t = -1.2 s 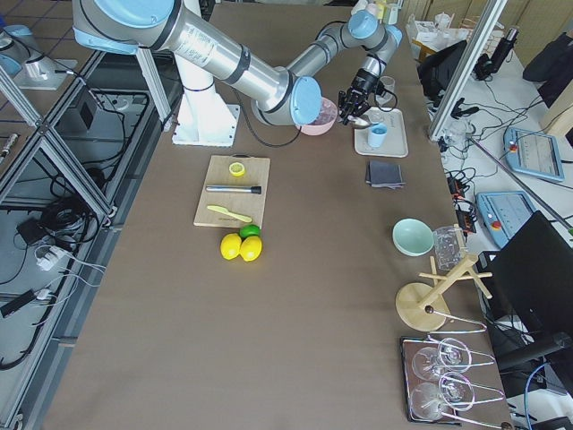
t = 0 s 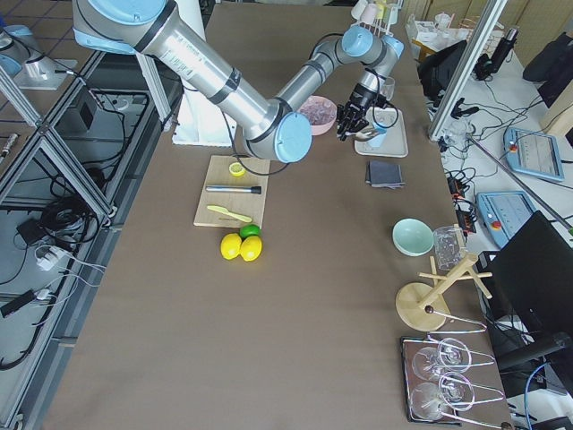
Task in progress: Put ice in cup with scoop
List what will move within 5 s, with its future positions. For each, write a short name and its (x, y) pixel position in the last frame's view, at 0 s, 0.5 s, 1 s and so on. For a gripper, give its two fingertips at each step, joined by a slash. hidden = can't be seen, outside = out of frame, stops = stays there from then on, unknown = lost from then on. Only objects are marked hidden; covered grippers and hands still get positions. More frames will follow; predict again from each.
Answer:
metal scoop: (363, 135) (348, 151) (335, 165) (324, 178) (315, 188) (311, 193) (311, 194) (311, 194) (311, 194) hidden hidden
robot's right gripper: (336, 138)/(340, 141) (312, 160)/(314, 164) (302, 166)/(303, 170) (290, 174)/(289, 178) (280, 186)/(280, 190) (279, 190)/(279, 194) (279, 192)/(279, 197) (283, 183)/(282, 198) (294, 171)/(293, 190) (309, 185)/(310, 206) (306, 223)/(310, 248)

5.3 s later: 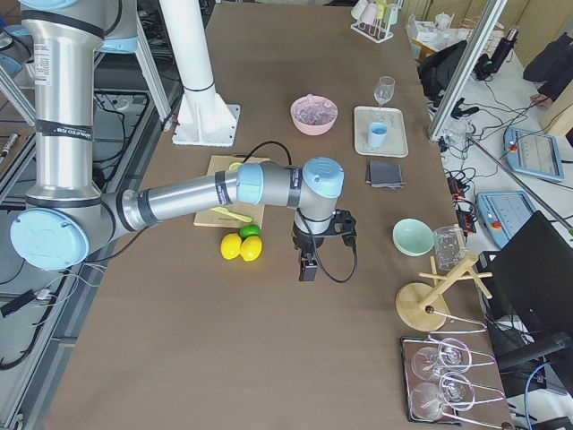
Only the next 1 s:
robot's right gripper: (298, 249)/(303, 278) (288, 268)/(290, 299) (286, 282)/(288, 314)

